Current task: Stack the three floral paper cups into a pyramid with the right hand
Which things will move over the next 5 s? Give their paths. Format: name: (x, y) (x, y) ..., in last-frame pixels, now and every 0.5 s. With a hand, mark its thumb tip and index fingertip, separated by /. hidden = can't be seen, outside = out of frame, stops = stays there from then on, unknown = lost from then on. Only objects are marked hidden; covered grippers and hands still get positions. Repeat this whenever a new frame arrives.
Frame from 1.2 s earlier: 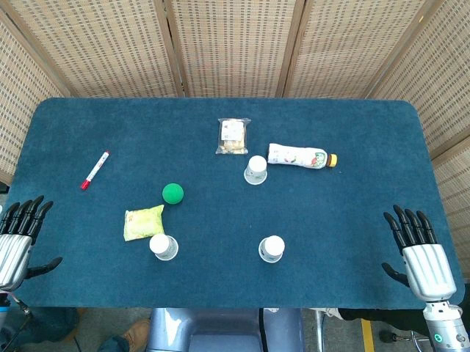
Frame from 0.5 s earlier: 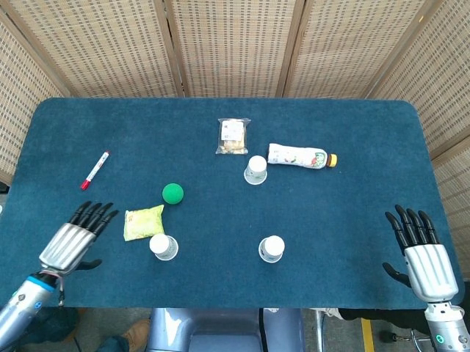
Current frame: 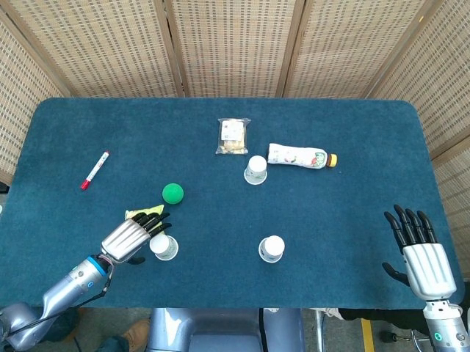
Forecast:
white floral paper cup: (164, 246) (170, 246) (203, 246) (231, 248) (245, 250) stops
left robot hand: (145, 259)/(171, 224) (155, 256)/(174, 232) (187, 253)/(208, 233) (215, 253)/(241, 232) (231, 254)/(261, 231) (210, 245)/(241, 206) (118, 219)/(119, 165) (73, 229)/(58, 173) (76, 225)/(62, 170) (76, 230)/(65, 175) (79, 233)/(69, 177)
right robot hand: (383, 264)/(386, 213) (383, 264)/(386, 212) (387, 262)/(392, 210) (392, 261)/(399, 208) (397, 260)/(406, 208) (395, 260)/(402, 208) (374, 248)/(374, 196) (300, 206)/(281, 158) (247, 184)/(229, 142) (249, 182)/(239, 151) (252, 176)/(247, 154)

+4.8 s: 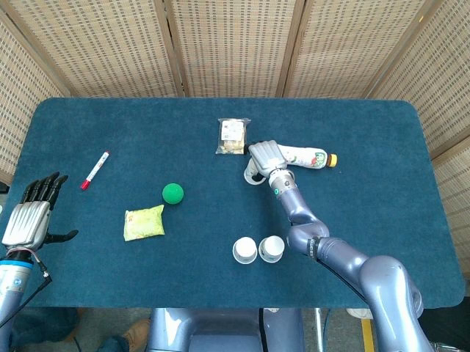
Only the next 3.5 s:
white floral paper cup: (256, 170) (251, 169) (249, 199) (265, 229) (263, 243) stops
left robot hand: (77, 232)/(67, 176) (81, 235)/(73, 179) (84, 240)/(78, 183) (83, 244)/(78, 187) (85, 249)/(84, 191) (87, 249)/(84, 191) (87, 249)/(85, 192) (81, 254)/(77, 197)
right robot hand: (253, 177)/(248, 152) (249, 174)/(245, 157) (251, 206)/(243, 187) (269, 237)/(257, 220) (264, 253)/(251, 236) (266, 257)/(248, 235) (279, 262)/(242, 220) (354, 232)/(330, 188)

